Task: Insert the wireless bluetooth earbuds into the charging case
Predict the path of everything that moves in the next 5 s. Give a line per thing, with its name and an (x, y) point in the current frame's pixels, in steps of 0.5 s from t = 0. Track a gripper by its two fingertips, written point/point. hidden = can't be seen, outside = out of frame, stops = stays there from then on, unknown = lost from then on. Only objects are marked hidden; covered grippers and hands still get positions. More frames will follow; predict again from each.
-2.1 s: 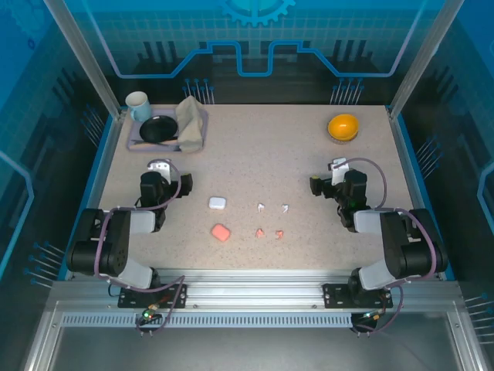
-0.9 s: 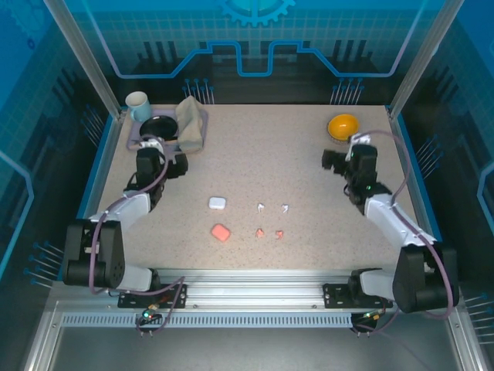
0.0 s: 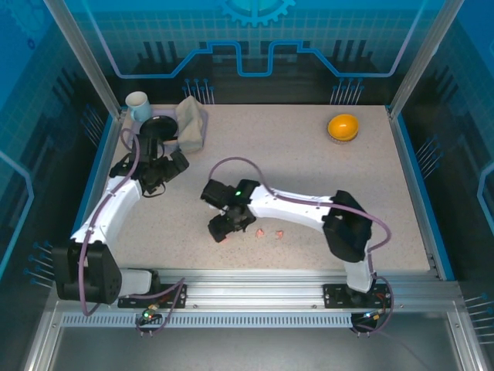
pink charging case: (221, 233) (221, 233) (224, 230) (226, 227) (229, 224) (227, 225) (226, 226) (225, 227) stops
robot's left gripper: (159, 181)/(182, 165) (155, 178)/(176, 161) stops
robot's right gripper: (221, 234)/(241, 222) (216, 244)/(235, 230) (222, 236)/(240, 224) (212, 216)/(235, 210) (214, 219)/(237, 214) (210, 223)/(232, 218) (203, 224)/(227, 219) (214, 222)/(239, 221) (212, 227)/(236, 227) stops

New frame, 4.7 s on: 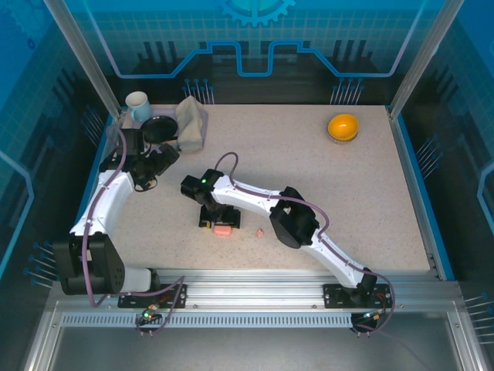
pink charging case: (222, 229) (222, 229) (225, 227) (229, 225) (245, 198) (251, 183) (250, 180) (248, 180) (247, 179) (247, 177) (241, 168)
robot's left gripper: (154, 177)/(173, 158) (154, 177)/(174, 158) (154, 177)/(174, 158) (157, 179)/(176, 160) (173, 196)/(188, 177) (215, 194)/(230, 183) (234, 190)/(244, 184) (238, 184)/(246, 179) (240, 184)/(246, 180) (242, 180)/(245, 178) (236, 168)/(238, 167)
robot's right gripper: (212, 227)/(233, 228) (212, 228)/(233, 230) (215, 229)/(231, 231) (224, 226)/(239, 228) (239, 192)/(254, 197) (247, 177)/(260, 184) (243, 175)/(255, 184) (241, 174)/(253, 183) (240, 174)/(252, 183) (237, 169)/(254, 182) (266, 151)/(284, 163)

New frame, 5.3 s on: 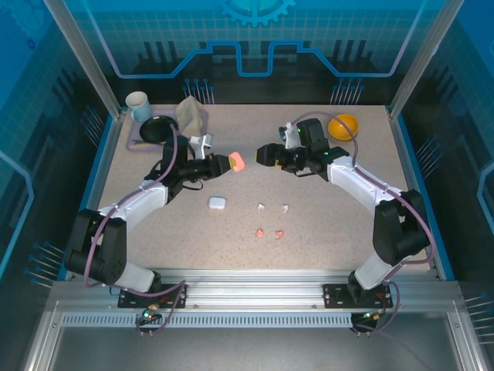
pink charging case: (236, 162) (240, 164) (242, 178) hidden hidden hidden hidden hidden (234, 199) stops
white charging case: (217, 202) (217, 202) (217, 202) hidden hidden hidden hidden hidden (208, 194) stops
robot's left gripper: (231, 164)/(233, 164) (235, 167)/(237, 166) (235, 167)/(237, 166) (235, 162)/(237, 162) (204, 163)/(221, 155) (174, 170)/(192, 154) (167, 168)/(184, 151) (165, 168)/(181, 150) (168, 167)/(183, 149) stops
robot's right gripper: (256, 158)/(271, 163) (242, 161)/(254, 162) (250, 165)/(259, 167) (255, 168)/(264, 170) (237, 182)/(255, 182) (216, 215)/(234, 215) (196, 204)/(214, 206) (204, 191)/(223, 189) (229, 198)/(246, 189) (230, 202)/(244, 192) (231, 203)/(241, 196)

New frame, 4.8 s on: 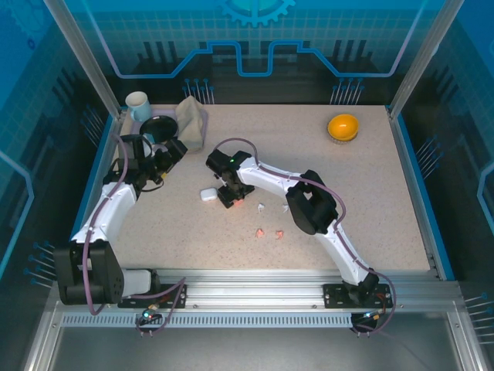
pink charging case: (235, 199) (240, 198) (245, 176) (239, 163) (239, 162) (239, 161) (237, 160) (231, 160) (236, 166) (244, 171) (250, 164)
robot's left gripper: (169, 167)/(184, 150) (172, 169)/(186, 151) (197, 174)/(203, 150) (232, 175)/(231, 147) (243, 170)/(240, 144) (245, 167)/(244, 151) (243, 167)/(242, 150) (234, 165)/(237, 149) (236, 161)/(241, 146) (246, 179)/(254, 166) (254, 171)/(260, 158)
robot's right gripper: (230, 203)/(243, 194) (234, 201)/(243, 197) (240, 178)/(249, 178) (237, 165)/(243, 164) (236, 164)/(243, 162) (237, 162)/(243, 161) (242, 161)/(258, 160) (240, 171)/(260, 174) (252, 169)/(271, 173) (256, 183)/(271, 184) (252, 175)/(262, 175)

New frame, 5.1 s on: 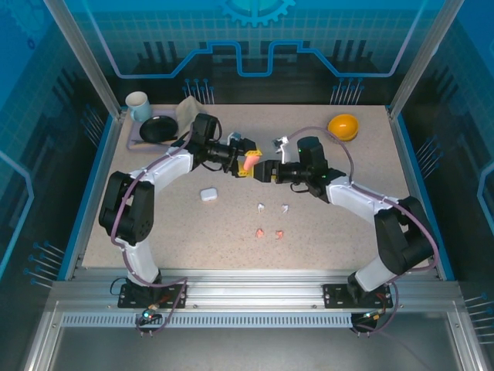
pink charging case: (251, 162) (252, 157) (253, 157) (253, 156) (253, 155) (253, 155) (256, 155) (262, 151) (261, 150) (260, 148) (257, 148)
robot's left gripper: (255, 169)/(261, 155) (258, 164)/(262, 150) (258, 163)/(262, 148) (259, 163)/(262, 148) (260, 162)/(263, 146) (259, 165)/(264, 145) (235, 159)/(238, 134) (245, 164)/(243, 136) (241, 157)/(246, 144) (249, 153)/(253, 145) (251, 152)/(253, 145)
robot's right gripper: (250, 171)/(260, 171) (249, 163)/(256, 163) (248, 160)/(257, 160) (250, 152)/(257, 151) (248, 155)/(254, 154) (250, 155)/(252, 154) (255, 154)/(257, 154) (259, 149)/(263, 150) (261, 146)/(264, 149) (260, 143)/(262, 147) (254, 142)/(256, 146)

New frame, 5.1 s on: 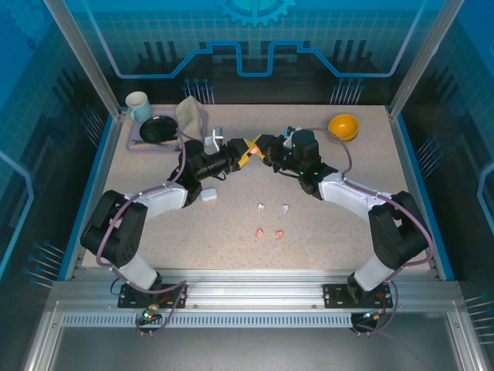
pink charging case: (256, 148) (256, 148) (257, 148) (258, 146) (258, 145) (256, 145) (253, 146) (251, 145) (250, 147) (250, 151) (253, 159)
robot's left gripper: (251, 152)/(253, 145) (251, 150)/(252, 147) (252, 152)/(253, 149) (252, 151)/(253, 149) (252, 151)/(253, 149) (252, 151)/(252, 149) (252, 151)/(254, 143) (251, 147)/(252, 143) (254, 154)/(255, 150) (245, 161)/(249, 163) (252, 161)/(256, 166)
robot's right gripper: (254, 142)/(255, 146) (253, 142)/(255, 146) (255, 140)/(258, 149) (264, 138)/(265, 144) (263, 138)/(265, 144) (261, 139)/(263, 144) (255, 139)/(256, 143) (255, 137)/(256, 141) (269, 134)/(274, 145) (291, 141)/(305, 147) (270, 159)/(283, 164)

